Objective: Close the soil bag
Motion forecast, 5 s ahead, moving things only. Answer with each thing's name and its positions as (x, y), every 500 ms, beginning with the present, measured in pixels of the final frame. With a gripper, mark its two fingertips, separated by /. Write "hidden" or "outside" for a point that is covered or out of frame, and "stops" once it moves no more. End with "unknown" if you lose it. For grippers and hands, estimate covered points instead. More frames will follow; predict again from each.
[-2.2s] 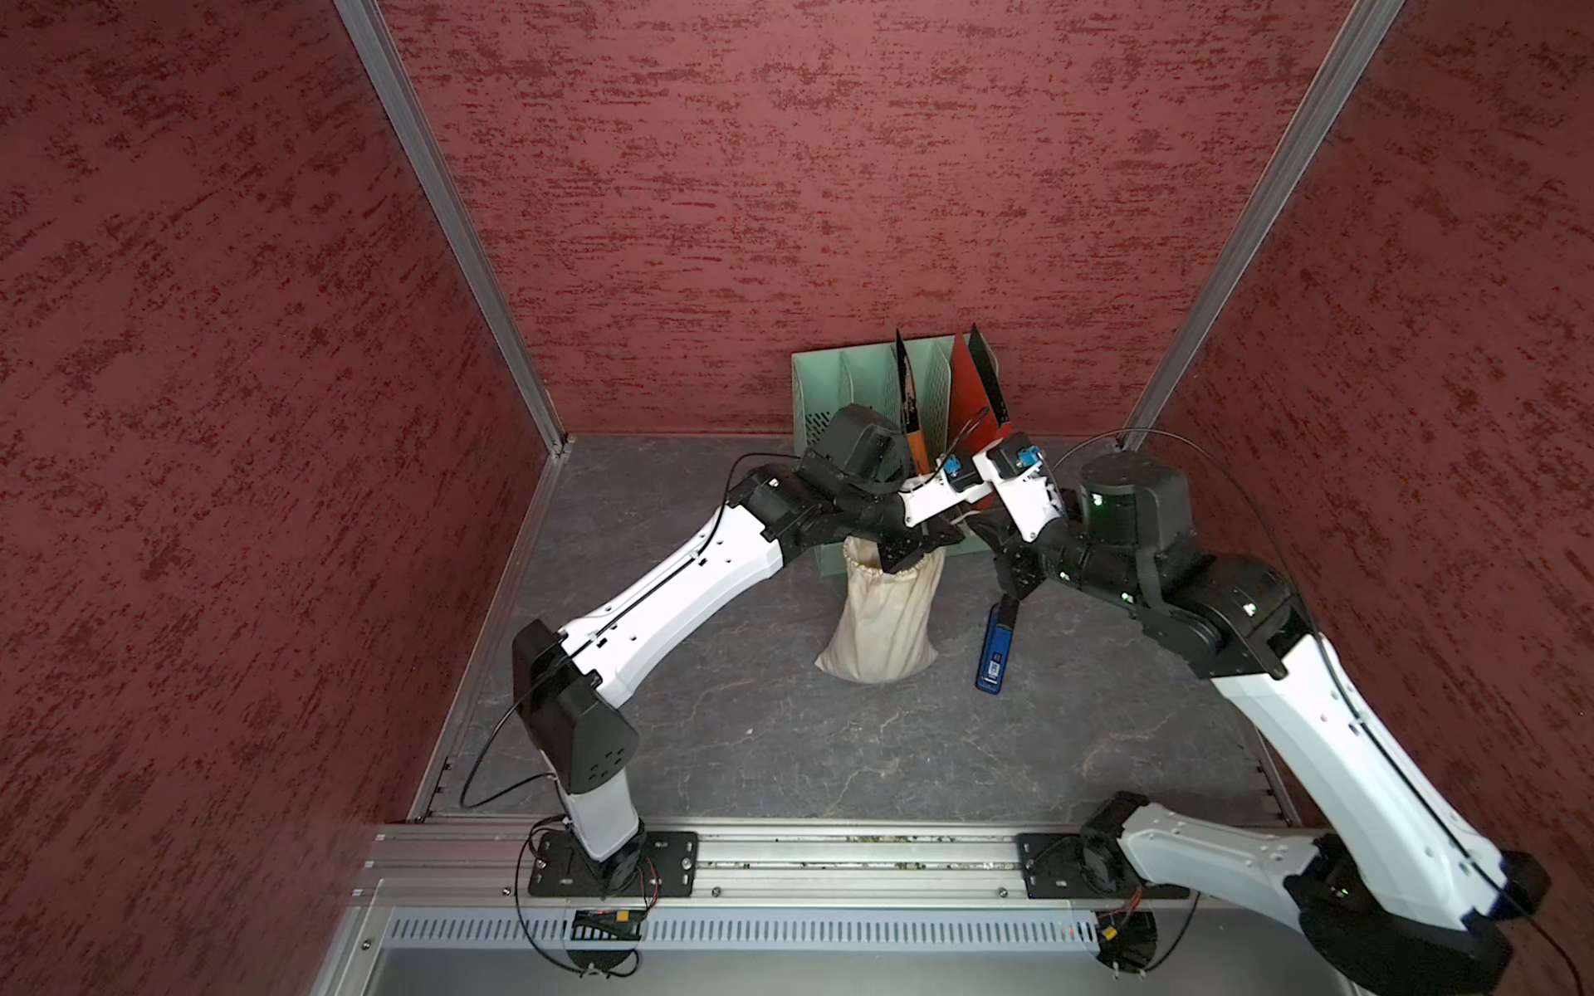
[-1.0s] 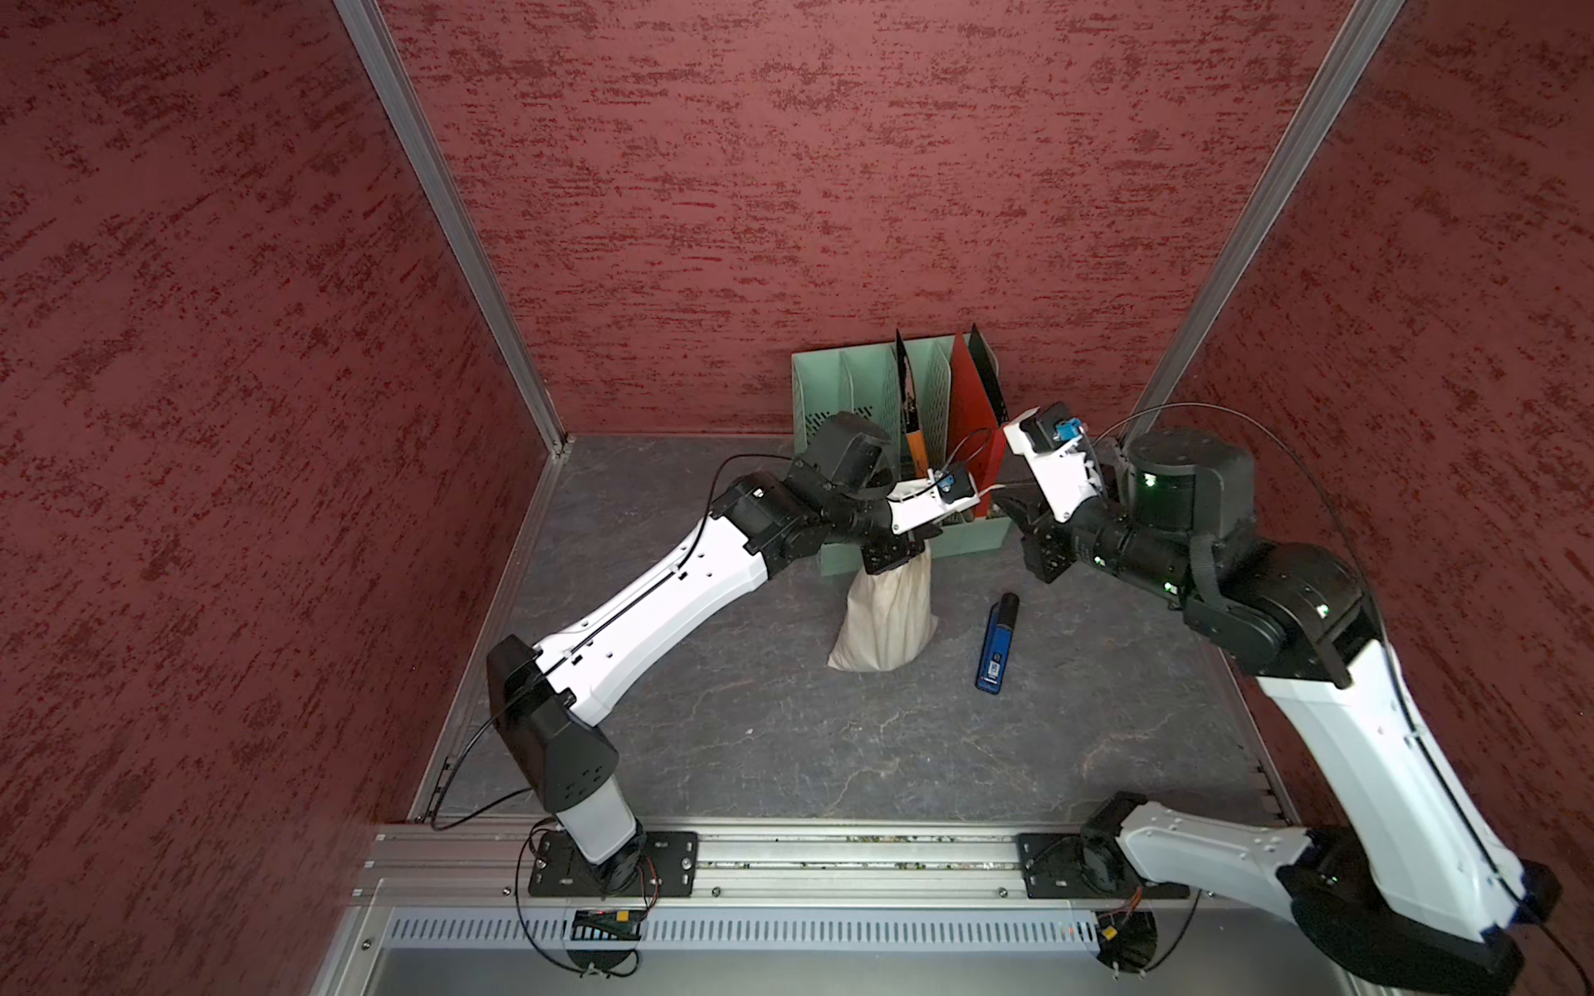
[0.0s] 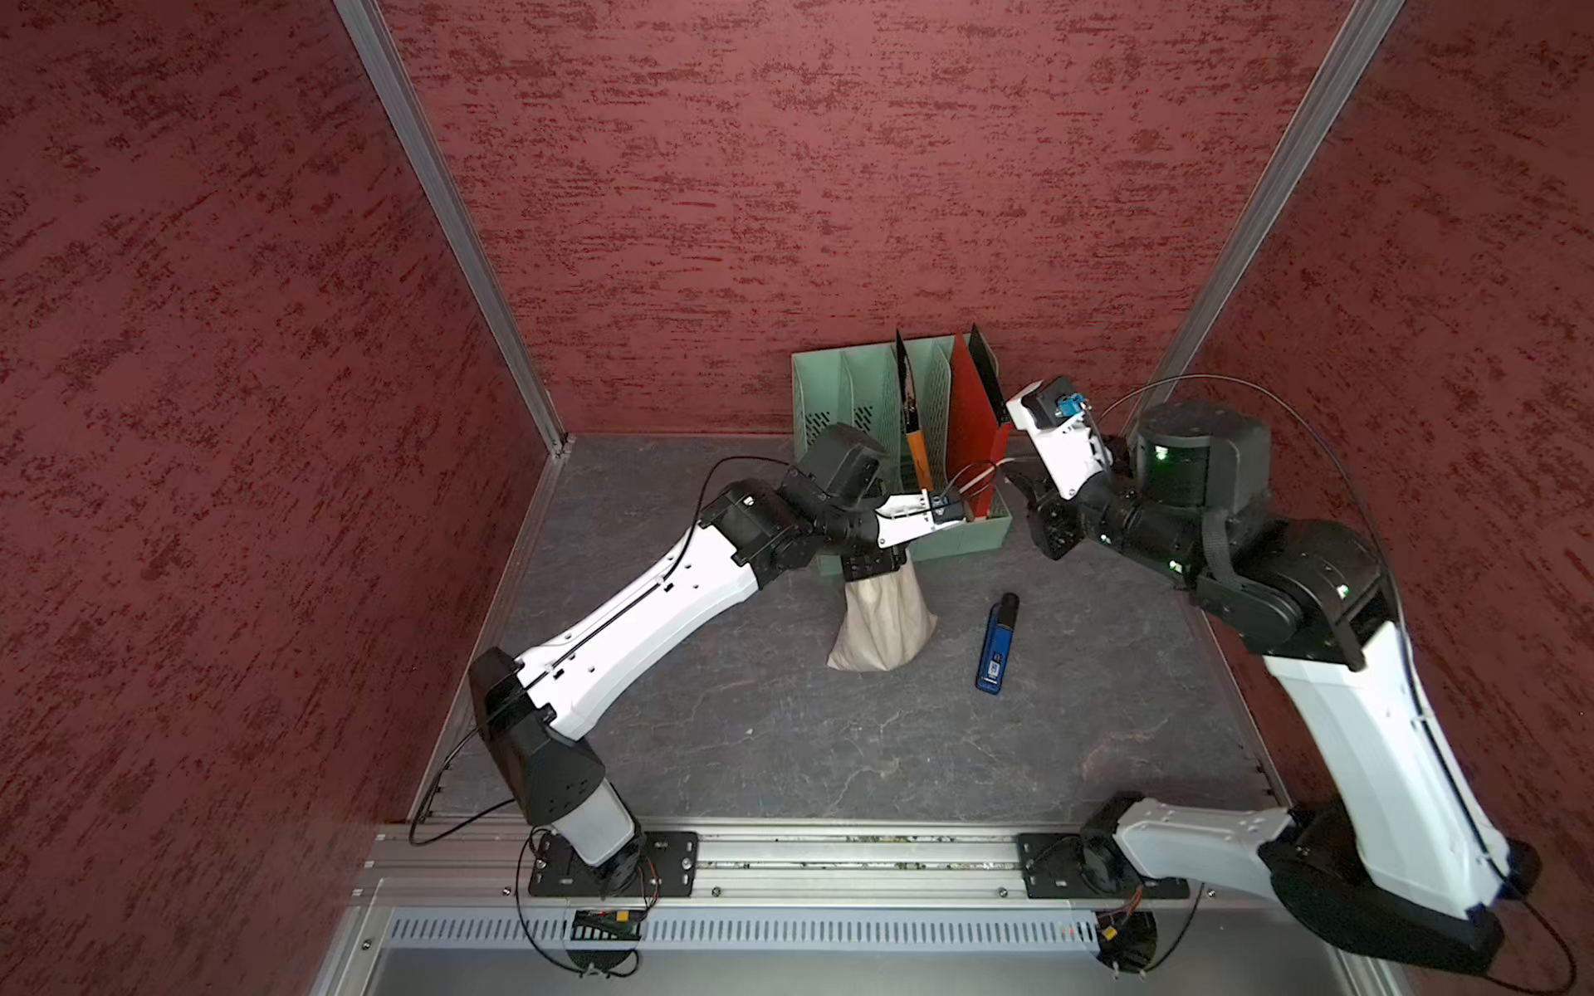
beige cloth drawstring bag: (882, 610) (877, 613) (874, 615) (853, 615) (823, 611) (807, 594) (797, 555) (829, 565) (827, 553) (837, 550) (845, 549)
robot's left gripper: (906, 533)/(907, 539) (900, 537)/(901, 544) (882, 543)/(883, 546) (859, 551)/(861, 553) (858, 517)/(860, 517) (811, 502)/(813, 501) (815, 449)/(817, 448) (835, 449)/(836, 448) (843, 444)/(844, 442) (859, 428)/(861, 426) (861, 429)/(862, 427)
robot's right gripper: (1010, 462)/(1012, 461) (1012, 462)/(1014, 460) (1007, 472)/(1009, 471) (963, 525)/(1010, 501) (964, 532)/(1028, 503) (997, 503)/(1063, 480) (899, 497)/(937, 464) (870, 519)/(896, 467) (838, 523)/(861, 470) (829, 527)/(848, 479) (837, 514)/(842, 504)

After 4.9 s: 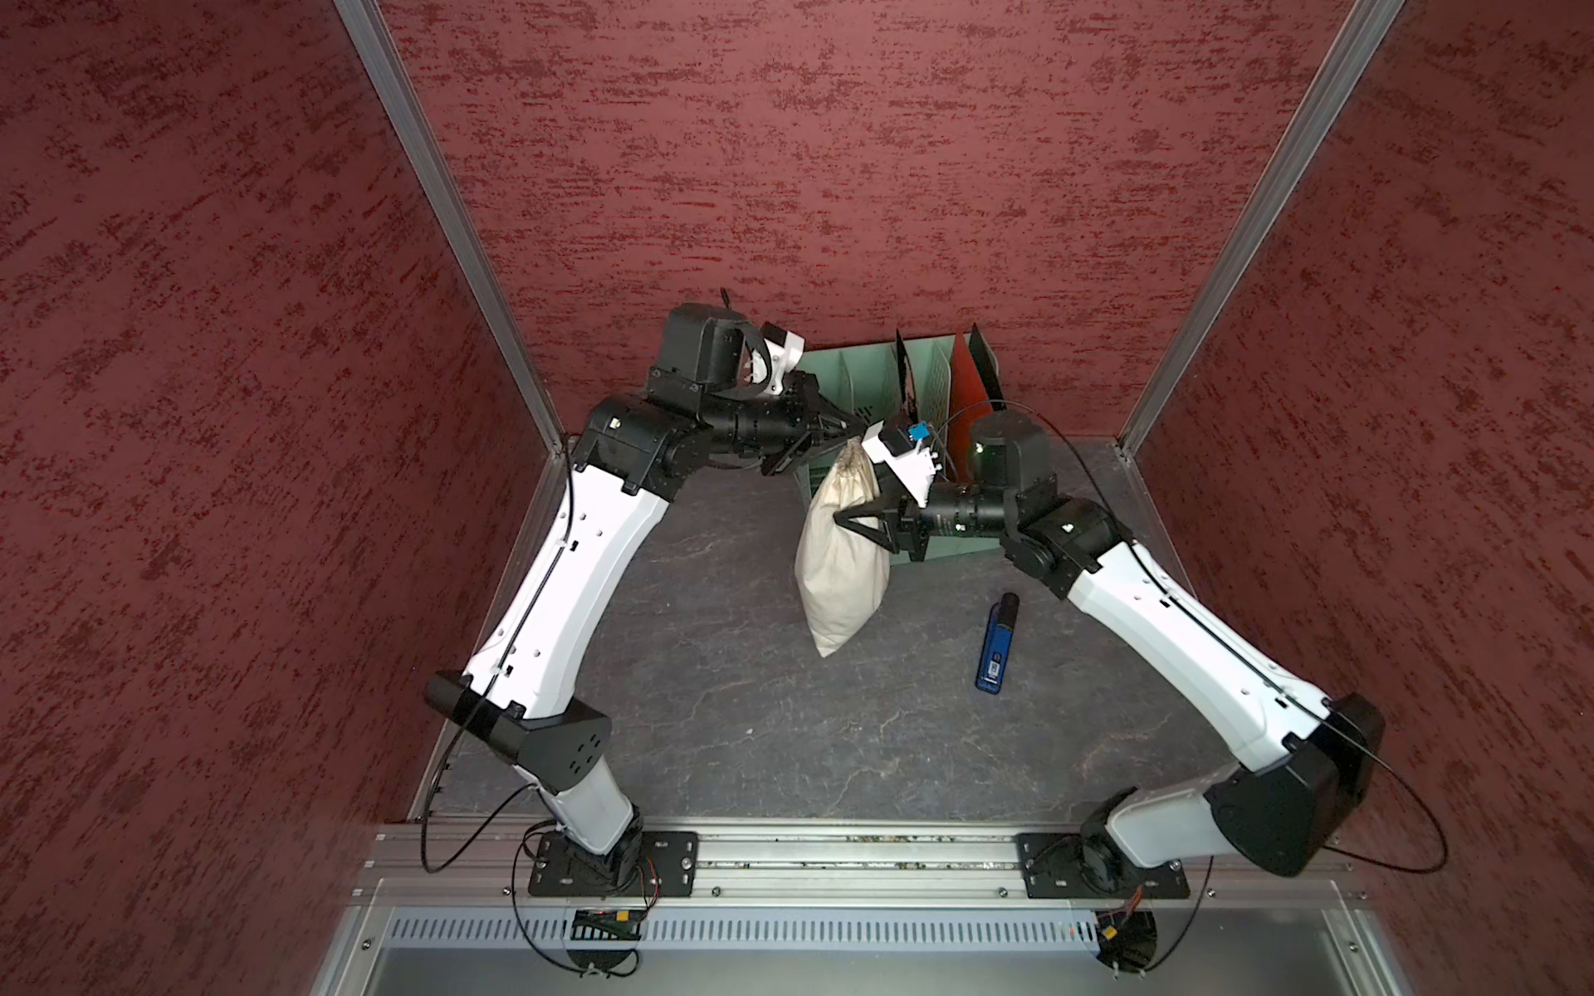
beige cloth drawstring bag: (844, 548) (849, 553) (857, 568) (880, 548) (903, 528) (927, 508) (974, 488) (1005, 461) (1030, 441) (1057, 435) (1086, 442)
robot's left gripper: (860, 428)/(862, 427) (862, 428)/(864, 426) (827, 474)/(829, 472) (789, 494)/(815, 477) (751, 489)/(795, 458) (710, 493)/(753, 452) (678, 499)/(735, 471) (671, 496)/(733, 480) (661, 502)/(726, 490) (646, 510)/(712, 498) (638, 515)/(705, 503)
robot's right gripper: (834, 519)/(842, 500) (844, 506)/(845, 504) (859, 502)/(860, 501) (874, 503)/(876, 501) (889, 490)/(890, 488) (939, 463)/(941, 462) (996, 441)/(999, 441) (1032, 418)/(1035, 418) (1051, 386)/(1054, 386) (1100, 378)/(1104, 378) (1118, 384)/(1121, 384)

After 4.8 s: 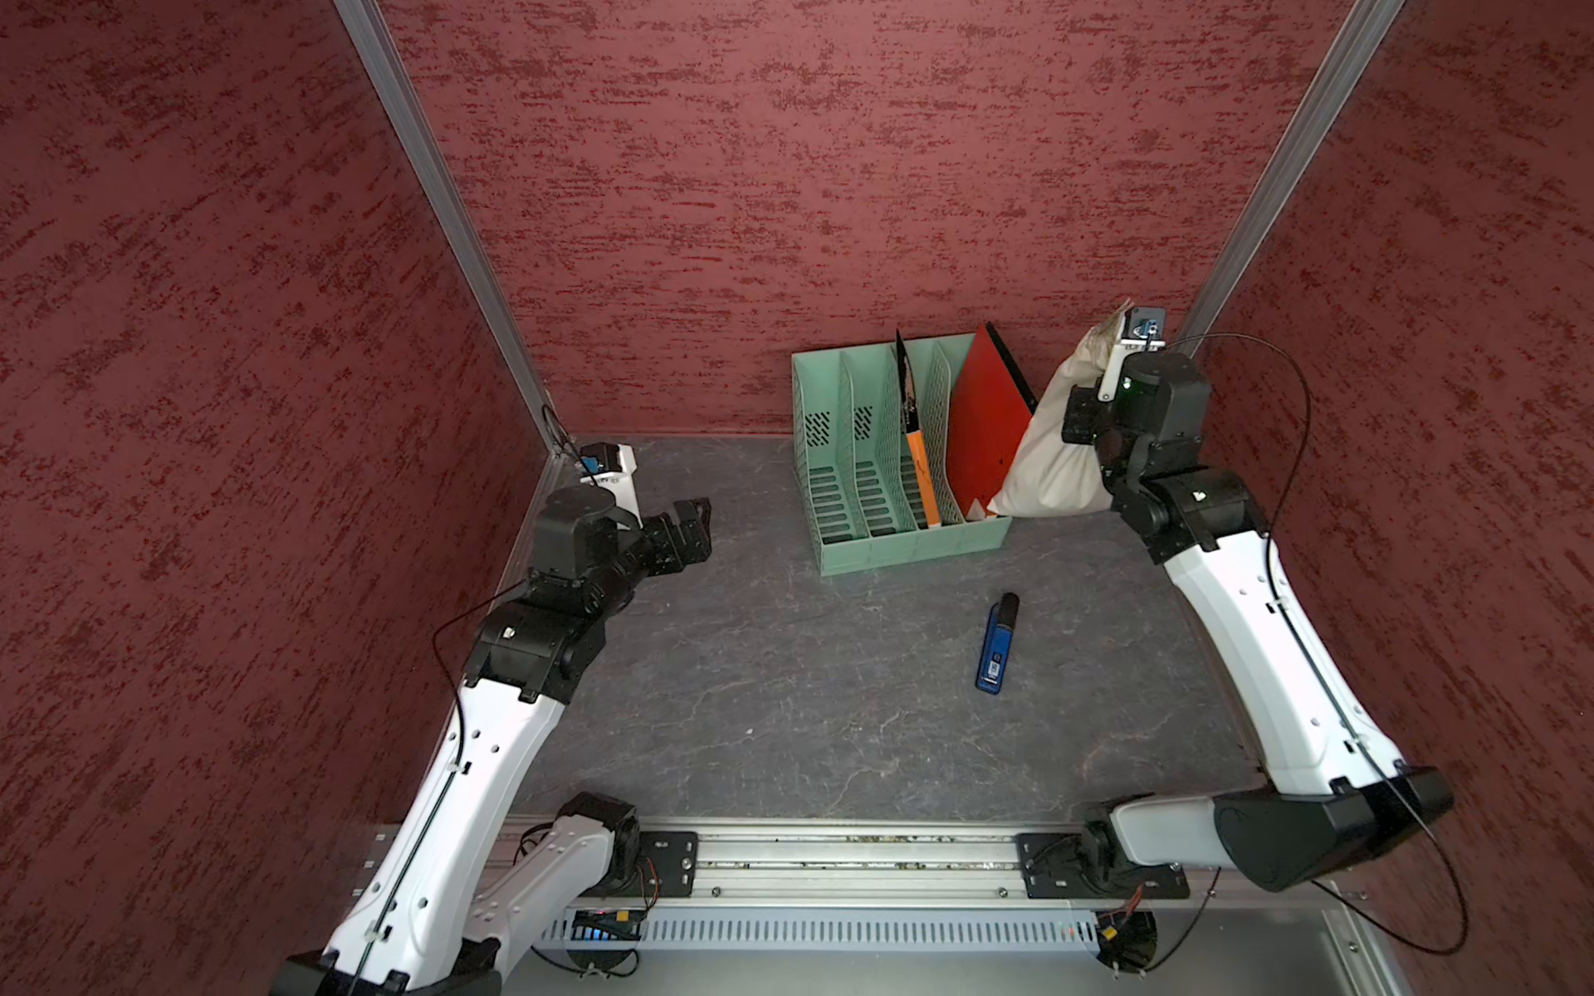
beige cloth drawstring bag: (1073, 431) (1103, 473) (1086, 507) (1079, 540) (1071, 566) (1062, 576) (1055, 577) (1048, 573) stops
robot's left gripper: (640, 516)/(707, 504) (641, 514)/(707, 503) (652, 515)/(715, 503) (647, 521)/(711, 510) (639, 525)/(704, 514) (634, 530)/(699, 520) (634, 540)/(699, 528) (638, 539)/(701, 526) (640, 544)/(702, 529) (644, 538)/(704, 521) (624, 557)/(684, 541)
robot's right gripper: (1108, 379)/(1111, 379) (1140, 421)/(1143, 421) (1126, 467)/(1129, 468) (1120, 478)/(1122, 479) (1102, 513)/(1104, 514) (1088, 516)/(1090, 517) (1068, 532)/(1070, 533) (1046, 537)/(1058, 542) (1017, 532)/(1075, 553) (1034, 513)/(1098, 530) (1031, 556)/(1095, 561)

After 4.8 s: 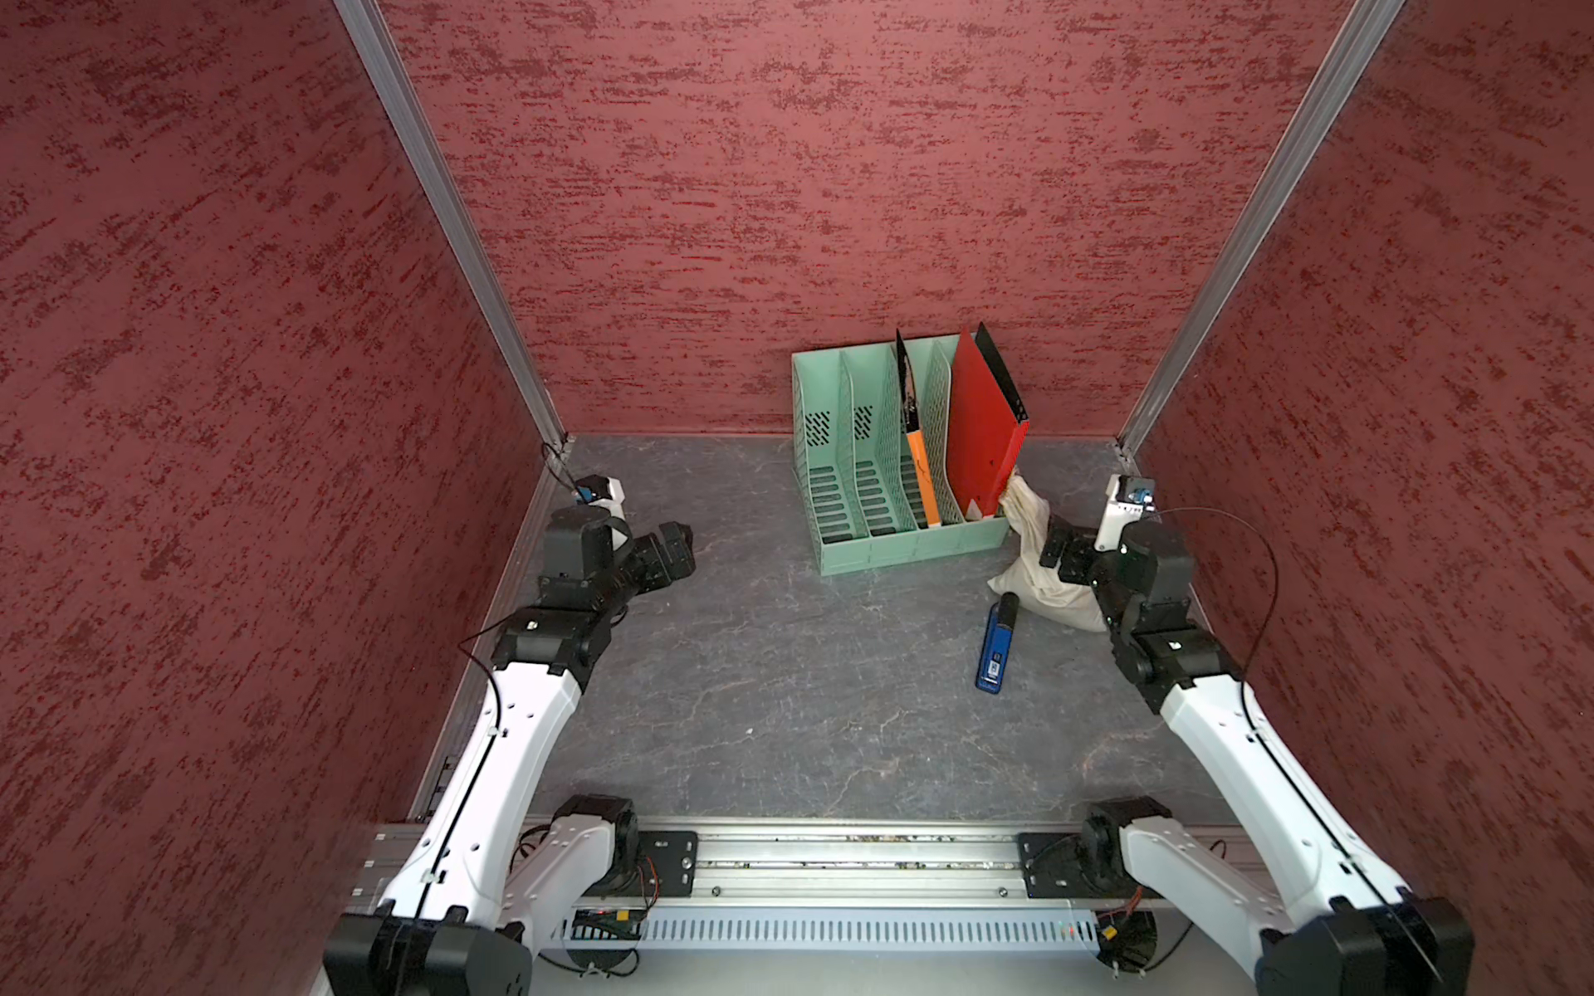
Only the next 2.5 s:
robot's left gripper: (630, 550)/(690, 532) (612, 572)/(671, 556) (599, 572)/(655, 559) (629, 557)/(683, 556) stops
robot's right gripper: (1051, 518)/(1120, 527) (1013, 561)/(1073, 563) stops

